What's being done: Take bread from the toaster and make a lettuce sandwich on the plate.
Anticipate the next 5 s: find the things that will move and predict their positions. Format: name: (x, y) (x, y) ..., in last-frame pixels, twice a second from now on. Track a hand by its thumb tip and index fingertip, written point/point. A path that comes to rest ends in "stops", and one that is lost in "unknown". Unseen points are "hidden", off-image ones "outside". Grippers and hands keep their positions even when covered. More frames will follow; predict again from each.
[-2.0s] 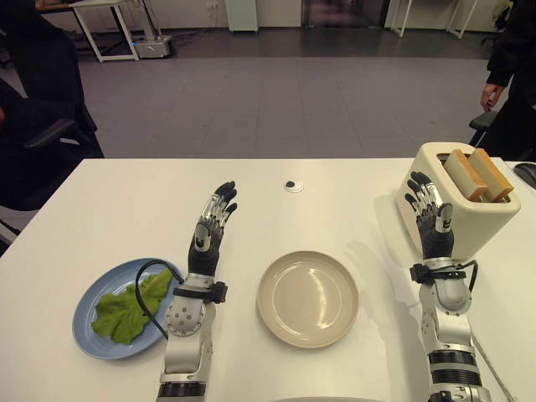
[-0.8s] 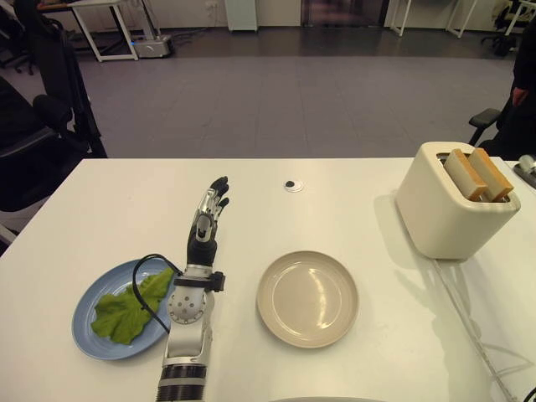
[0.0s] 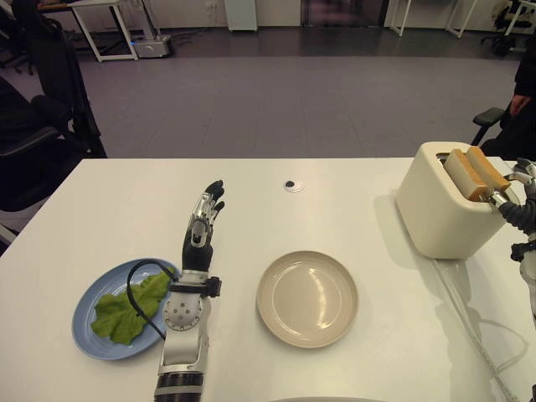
slice of white bread: (483, 176) (521, 148) (433, 217) (344, 286) (319, 307) (316, 311) stops
green lettuce leaf: (130, 308) (130, 308) (130, 308) (130, 308) (130, 308) (130, 308) (130, 308) (127, 312) (143, 277) (248, 280) (307, 301)
beige plate: (307, 299) (307, 299) (308, 299) (308, 300) (314, 310) (317, 315) stops
left robot hand: (197, 237)/(219, 181) (195, 238)/(219, 181) (196, 237)/(219, 180) (196, 236)/(219, 179) (193, 237)/(218, 176) (179, 262)/(191, 216) (159, 303)/(141, 267) (137, 308)/(137, 275) (145, 276)/(145, 252) (248, 276)/(255, 257) (304, 303)/(320, 278)
right robot hand: (486, 192)/(505, 178) outside outside (329, 269)/(312, 250) (349, 240)/(315, 230) (425, 195)/(370, 174) (470, 185)/(409, 161) (476, 187)/(412, 162) (477, 188)/(413, 164) (470, 187)/(408, 162) (461, 186)/(401, 163)

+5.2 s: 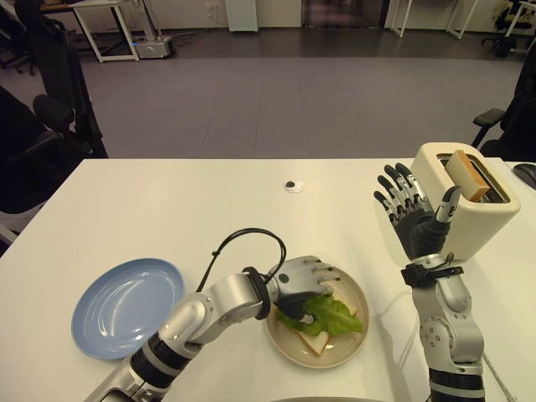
slice of white bread: (464, 179) (464, 179) (464, 179) (465, 174) (467, 149) (403, 182) (343, 252) (320, 304) (314, 310) stops
green lettuce leaf: (317, 313) (314, 308) (314, 307) (314, 307) (314, 307) (314, 307) (314, 308) (312, 311) (306, 313) stops
left robot hand: (312, 321)/(332, 290) (264, 270)/(299, 218) (201, 236)/(244, 194) (190, 240)/(226, 203) (195, 243)/(231, 203) (196, 243)/(232, 201) (193, 240)/(231, 196) (191, 237)/(230, 191) (192, 237)/(232, 191) (239, 266)/(258, 240) (260, 355)/(269, 350)
right robot hand: (457, 187)/(399, 164) (470, 172)/(446, 132) (468, 180)/(478, 146) (465, 184)/(481, 163) (481, 151)/(495, 133) (428, 174)/(423, 151) (367, 238)/(356, 218) (341, 285)/(336, 273) (353, 266)/(328, 258) (369, 257)/(345, 246) (370, 345)/(357, 336)

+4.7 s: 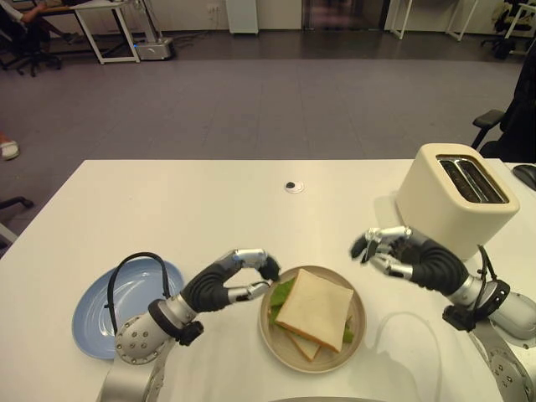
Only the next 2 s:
slice of white bread: (311, 317) (311, 317) (308, 286) (306, 255) (303, 224)
slice of white bread: (316, 309) (316, 309) (314, 278) (311, 248) (309, 217)
green lettuce leaf: (307, 312) (307, 312) (306, 282) (304, 251) (302, 220)
beige plate: (312, 319) (312, 319) (310, 287) (307, 255) (305, 224)
left robot hand: (269, 285)/(276, 273) (254, 400)/(265, 400) (265, 357)/(274, 353) (277, 312)/(284, 303) (289, 267)/(293, 254)
right robot hand: (371, 259)/(355, 248) (368, 400)/(358, 394) (352, 356)/(345, 346) (336, 310)/(332, 298) (320, 265)/(318, 250)

